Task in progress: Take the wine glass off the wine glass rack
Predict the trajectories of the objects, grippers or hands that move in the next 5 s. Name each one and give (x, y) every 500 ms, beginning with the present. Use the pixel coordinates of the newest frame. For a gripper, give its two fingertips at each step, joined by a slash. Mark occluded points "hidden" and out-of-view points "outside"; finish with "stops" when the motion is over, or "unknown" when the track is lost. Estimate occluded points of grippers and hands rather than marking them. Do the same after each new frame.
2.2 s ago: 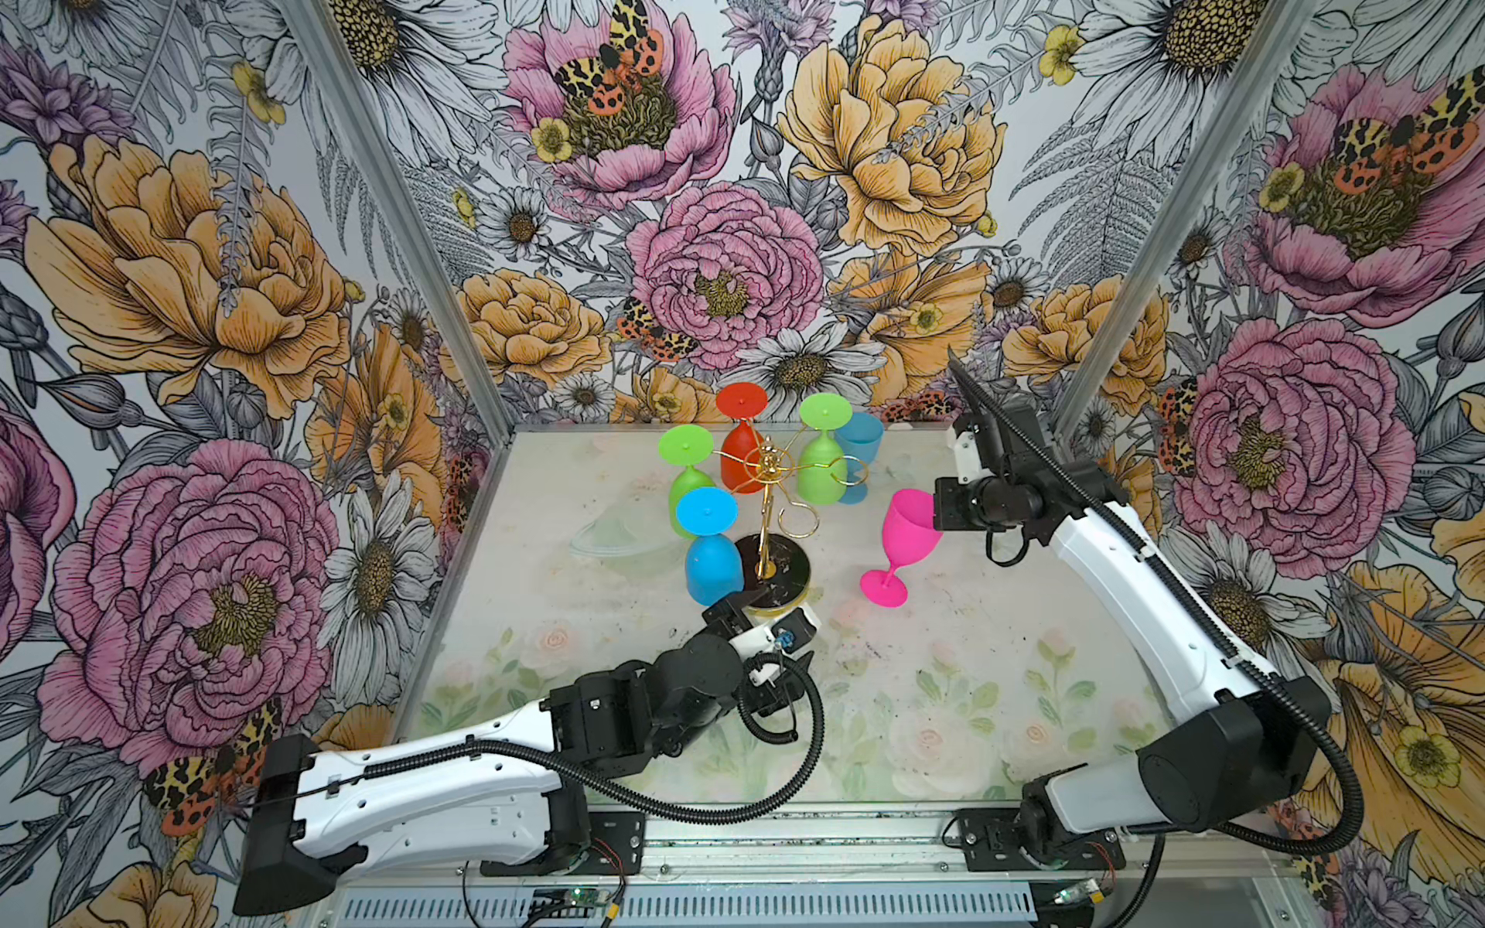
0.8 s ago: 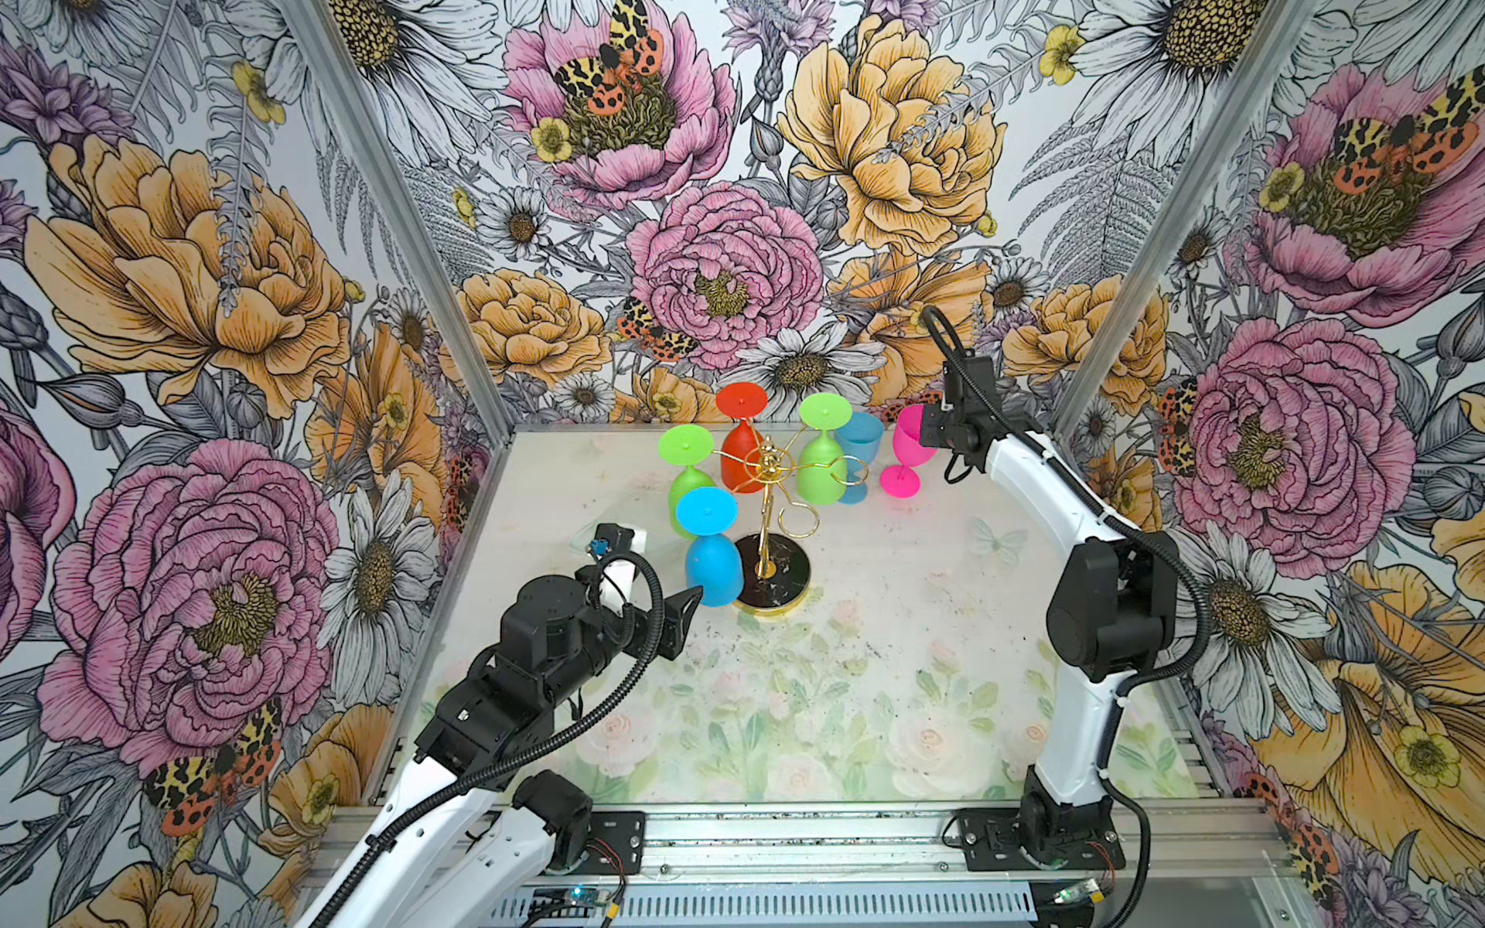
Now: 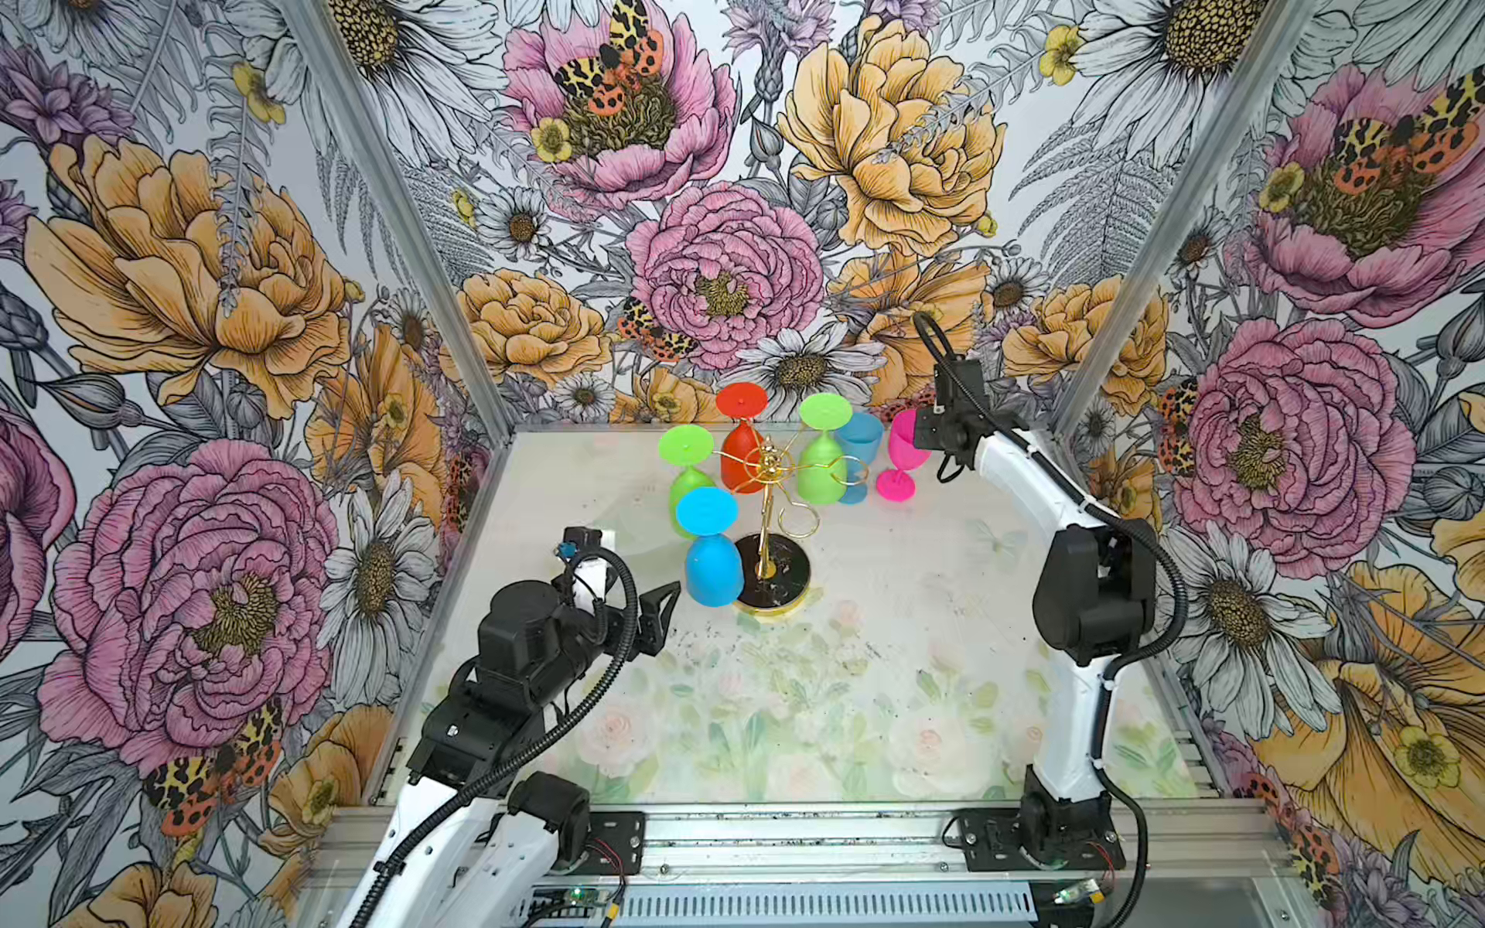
robot's left gripper: (619, 572)/(678, 586) (619, 572)/(677, 586) (619, 572)/(678, 586) (625, 561)/(683, 570) (629, 534)/(671, 531) (662, 528)/(682, 515) (671, 524)/(684, 510) (681, 522)/(689, 509) (688, 520)/(693, 512) (691, 515)/(693, 512) (693, 506)/(693, 504)
robot's right gripper: (940, 425)/(941, 426) (937, 431)/(939, 431) (927, 430)/(944, 431) (932, 404)/(978, 408) (918, 453)/(957, 454) (902, 503)/(939, 500) stops

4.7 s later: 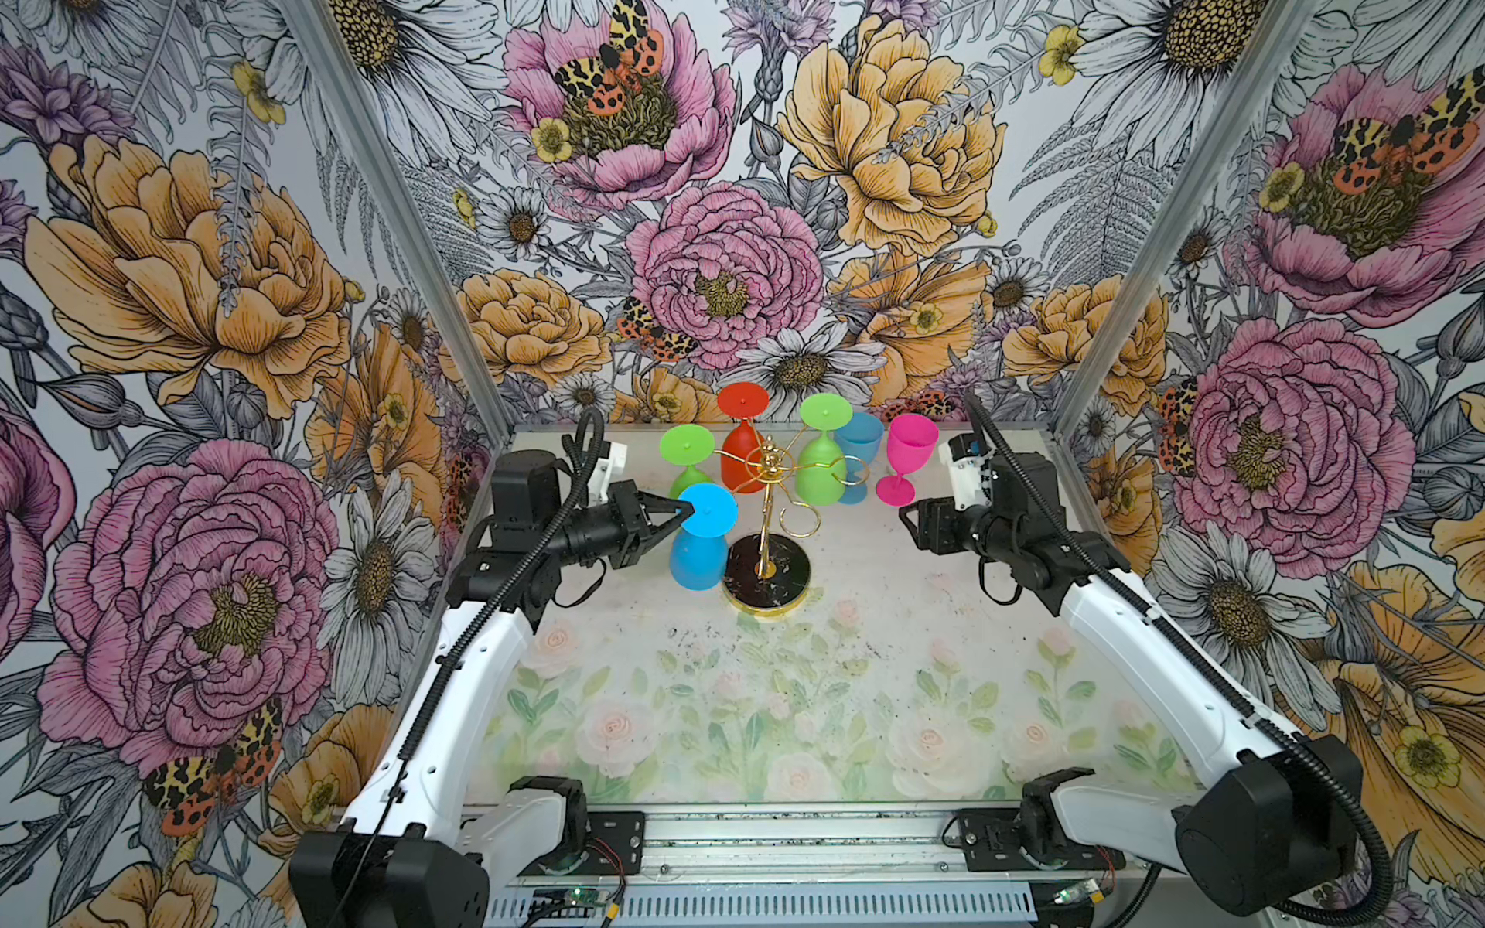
blue wine glass: (701, 536) (710, 522) (720, 523) (723, 520) (726, 513) (715, 508) (703, 515) (687, 531) (687, 561) (759, 600) (806, 608)
robot's left gripper: (691, 511)/(692, 509) (695, 496)/(695, 495) (705, 497)/(705, 495) (709, 488)/(709, 487) (709, 484)/(709, 483) (697, 479)/(697, 477) (684, 488)/(684, 487) (669, 507)/(669, 506) (668, 542)/(668, 541) (745, 589)/(746, 589) (805, 617)/(806, 619)
robot's right gripper: (901, 512)/(937, 508) (901, 512)/(937, 508) (901, 511)/(938, 506) (903, 511)/(940, 506) (904, 510)/(941, 506) (904, 510)/(941, 506) (904, 510)/(941, 506) (905, 509)/(942, 504) (902, 508)/(938, 504) (896, 526)/(930, 524) (888, 547)/(921, 548)

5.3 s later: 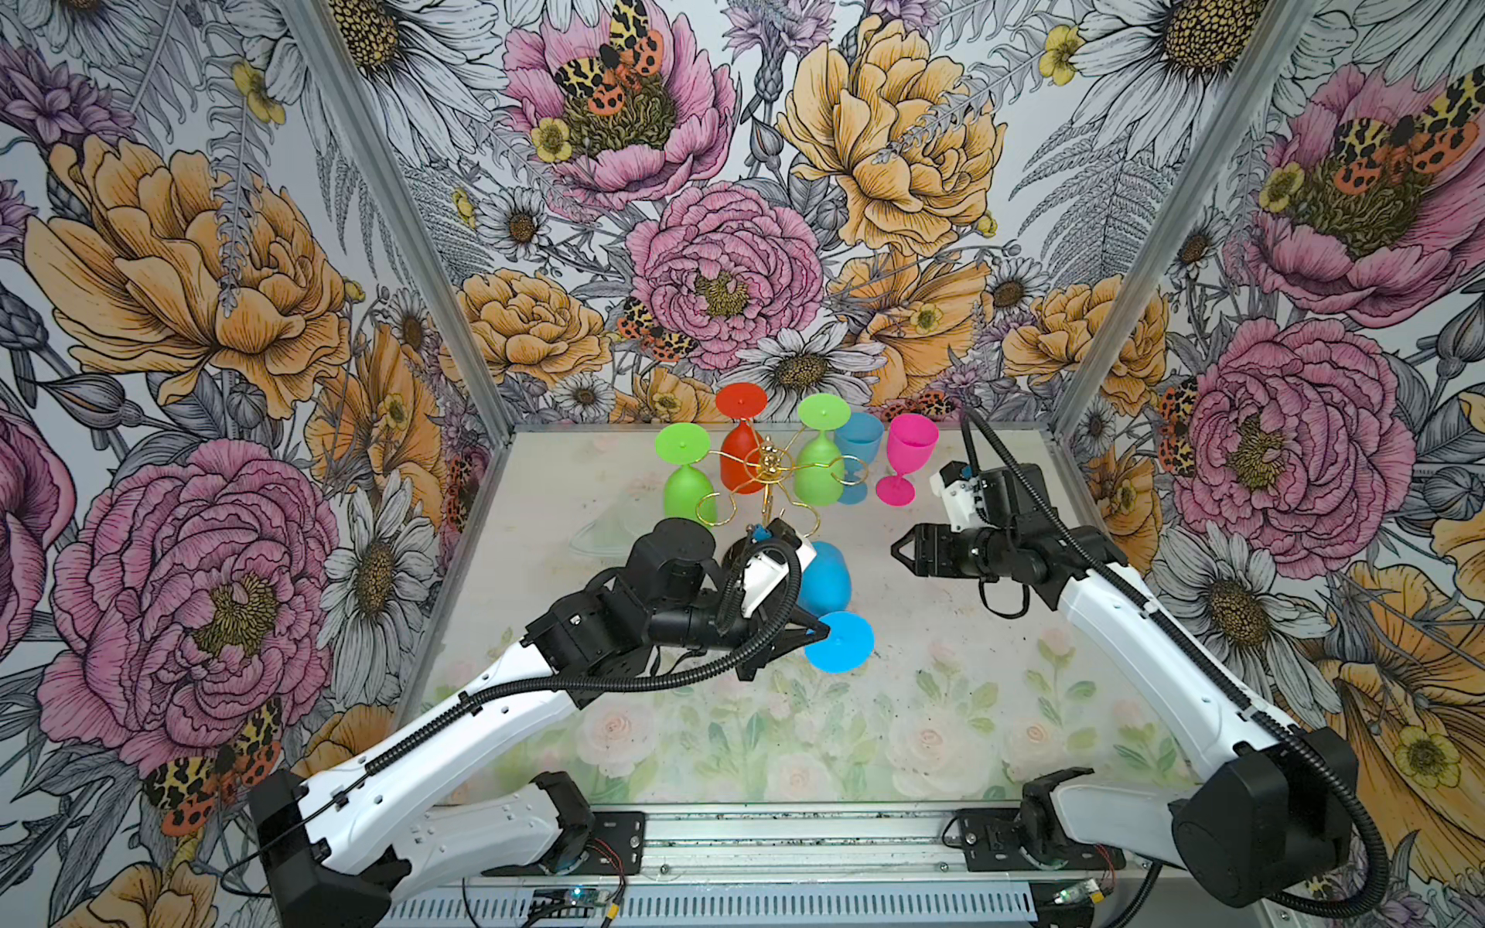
blue wine glass: (831, 606) (831, 608) (828, 610) (833, 603) (831, 594) (831, 590) (832, 584) (857, 569) (883, 551) (889, 524) (877, 500)
robot's left gripper: (826, 630)/(827, 633) (832, 665)/(833, 668) (817, 681)/(817, 683) (812, 672)/(811, 674) (807, 660)/(806, 662) (803, 655)/(802, 657) (806, 649)/(802, 660) (809, 635)/(805, 674) (779, 593)/(814, 646) (693, 557)/(751, 588) (664, 566)/(723, 588)
robot's right gripper: (894, 550)/(927, 552) (895, 538)/(931, 540) (872, 534)/(904, 537) (857, 539)/(882, 545) (855, 542)/(871, 547) (858, 545)/(862, 547) (863, 546)/(864, 546) (887, 534)/(889, 534) (928, 516)/(929, 516) (921, 492)/(922, 492) (908, 470)/(909, 470)

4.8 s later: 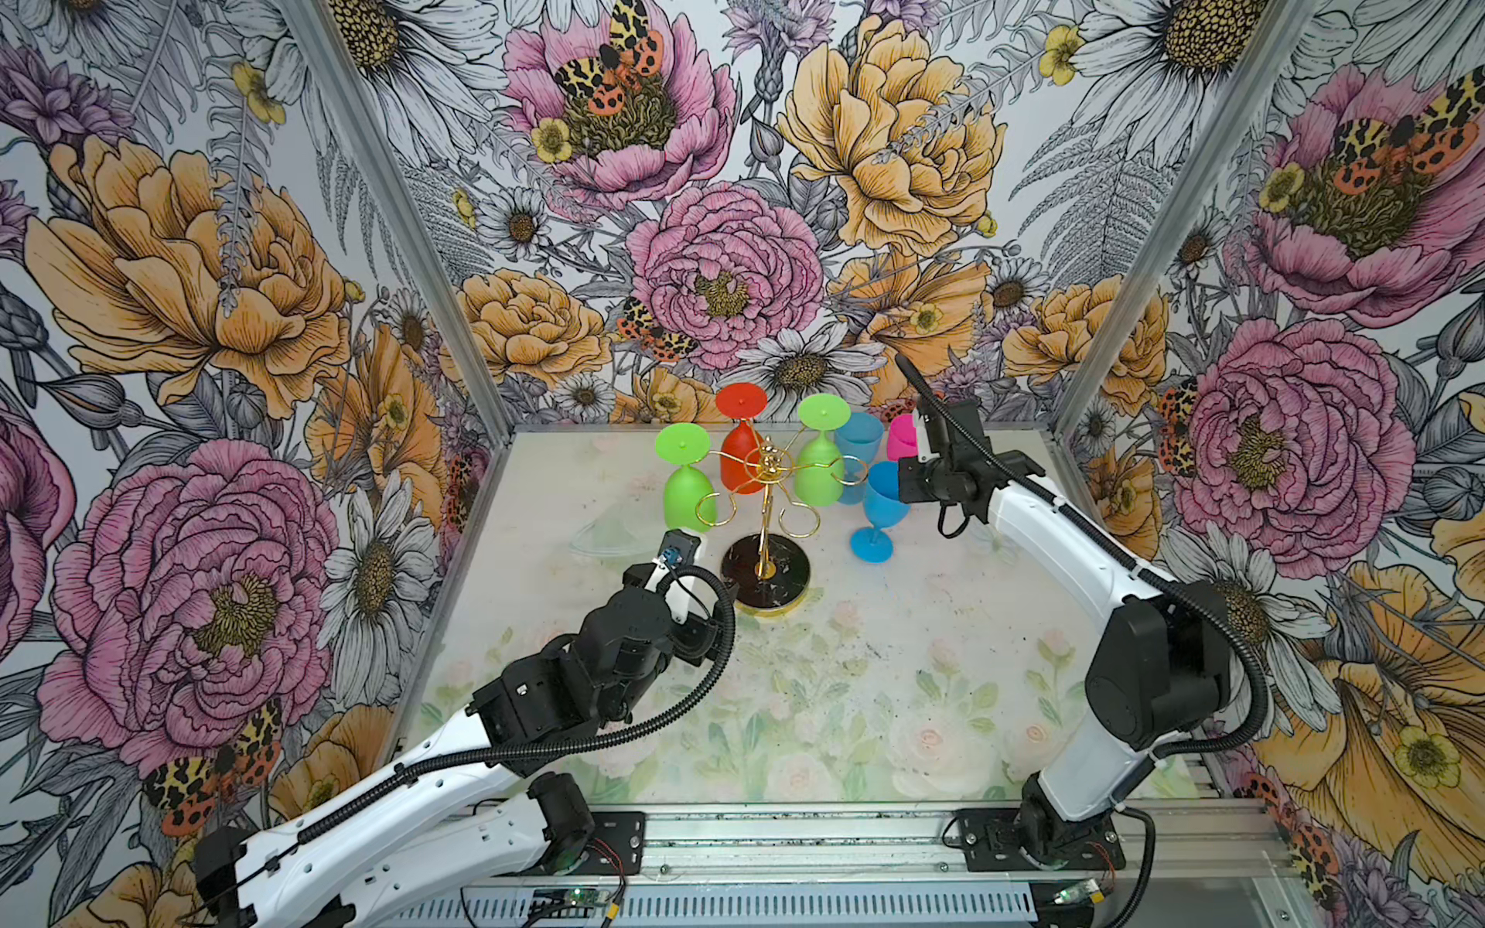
robot's left gripper: (677, 563)/(734, 589) (648, 569)/(708, 584) (624, 566)/(683, 569) (599, 567)/(657, 560) (591, 562)/(647, 549) (587, 537)/(640, 521) (602, 492)/(645, 473) (642, 455)/(666, 438) (656, 456)/(672, 442) stops
robot's right gripper: (914, 475)/(915, 475) (902, 464)/(903, 464) (894, 464)/(895, 464) (892, 460)/(894, 460) (887, 461)/(897, 461) (880, 447)/(907, 445) (901, 451)/(938, 451) (908, 489)/(944, 486) stops

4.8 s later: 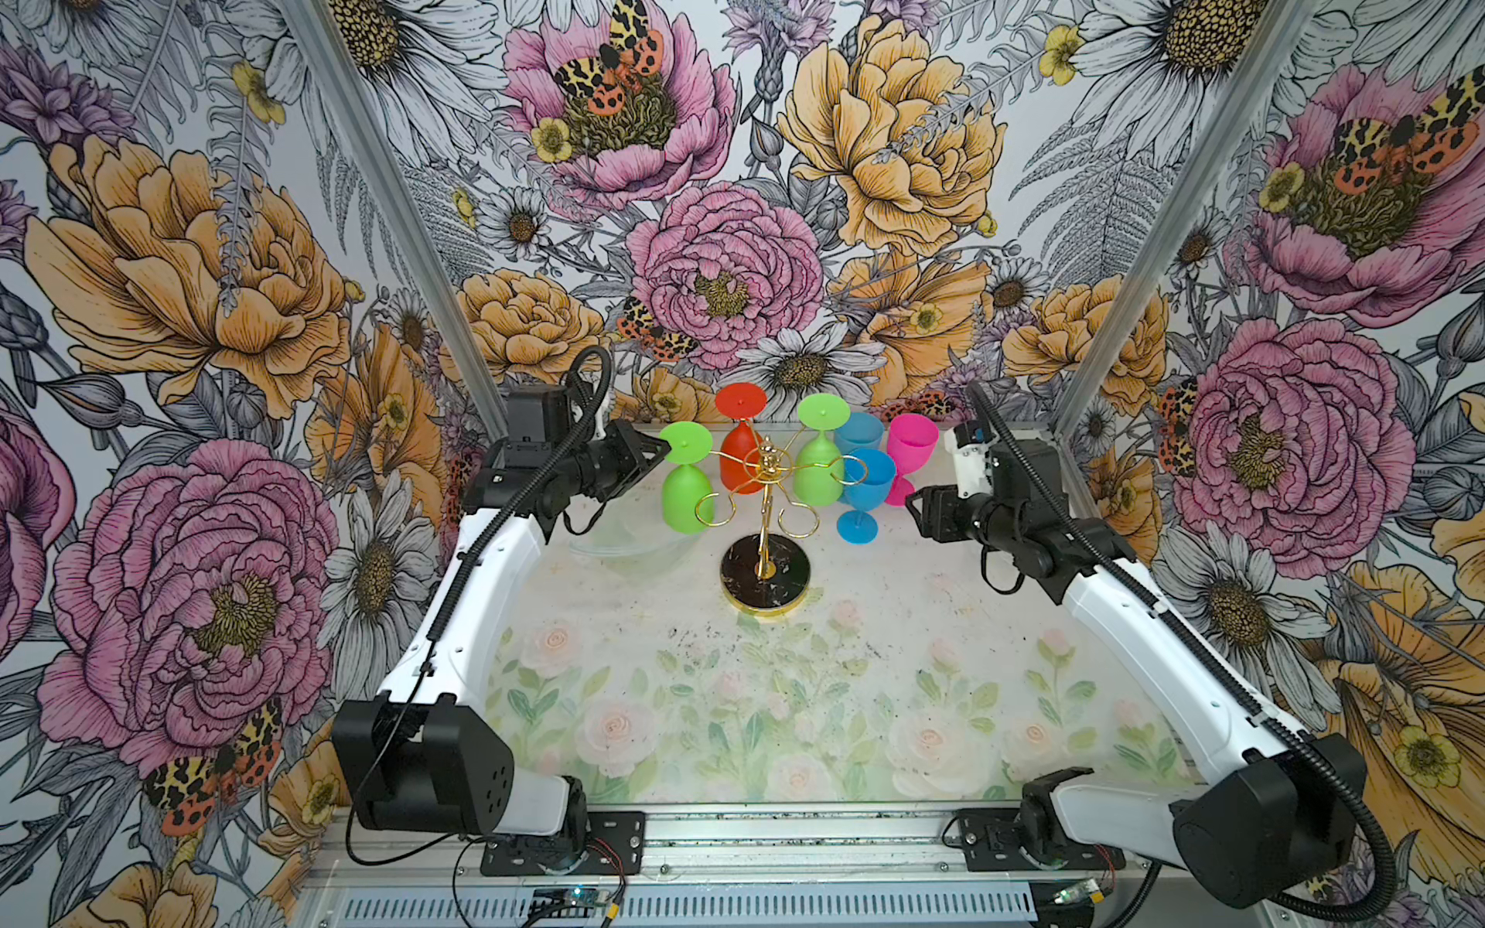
green wine glass: (687, 478) (671, 464) (675, 466) (683, 470) (697, 468) (696, 462) (671, 450) (637, 443) (618, 484) (653, 528) (697, 559)
robot's left gripper: (665, 451)/(669, 447) (667, 439)/(668, 438) (670, 442)/(672, 441) (676, 444)/(677, 443) (689, 440)/(690, 438) (700, 435)/(701, 434) (683, 416)/(683, 415) (627, 416)/(628, 414) (608, 462)/(609, 461) (634, 510)/(635, 509) (686, 539)/(687, 538)

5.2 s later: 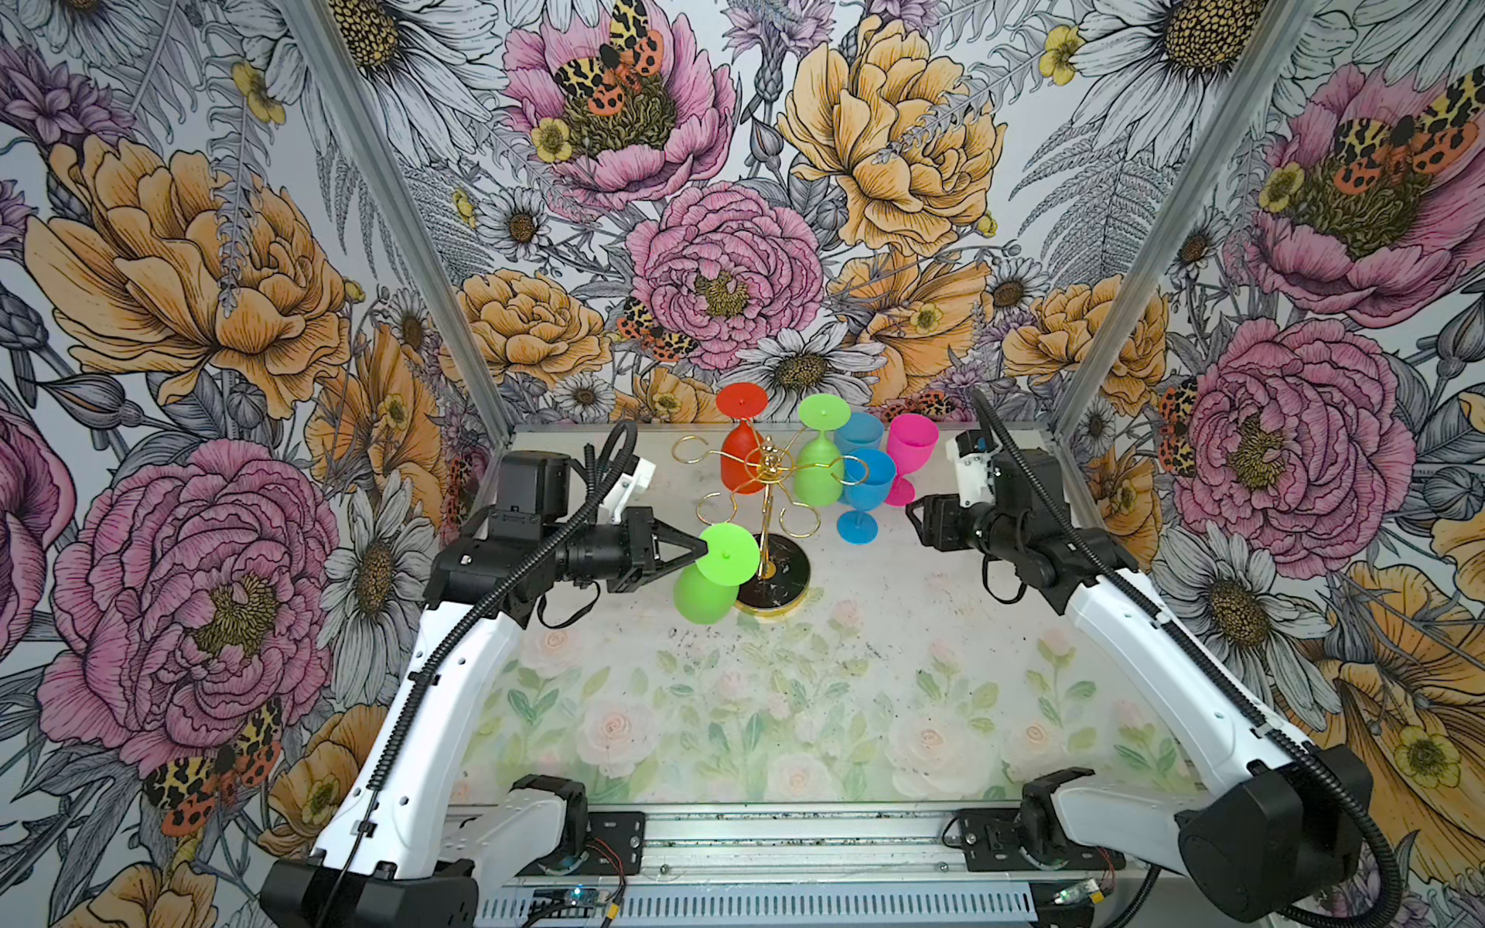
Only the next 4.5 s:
green wine glass: (715, 571) (787, 596) (838, 596) (854, 601) (842, 601) (834, 599) (847, 583) (847, 579) stops
robot's left gripper: (706, 550)/(706, 550) (782, 575)/(783, 575) (851, 591)/(853, 591) (870, 619)/(871, 621) (854, 656)/(855, 659) (827, 667)/(827, 669) (829, 652)/(829, 654) (823, 647)/(822, 649) stops
robot's right gripper: (908, 509)/(944, 506) (906, 515)/(942, 513) (910, 533)/(947, 533) (902, 545)/(939, 546) (896, 535)/(931, 535) (888, 527)/(922, 528) (866, 527)/(891, 529) (861, 532)/(871, 533) (866, 532)/(867, 533) (874, 531)/(875, 531)

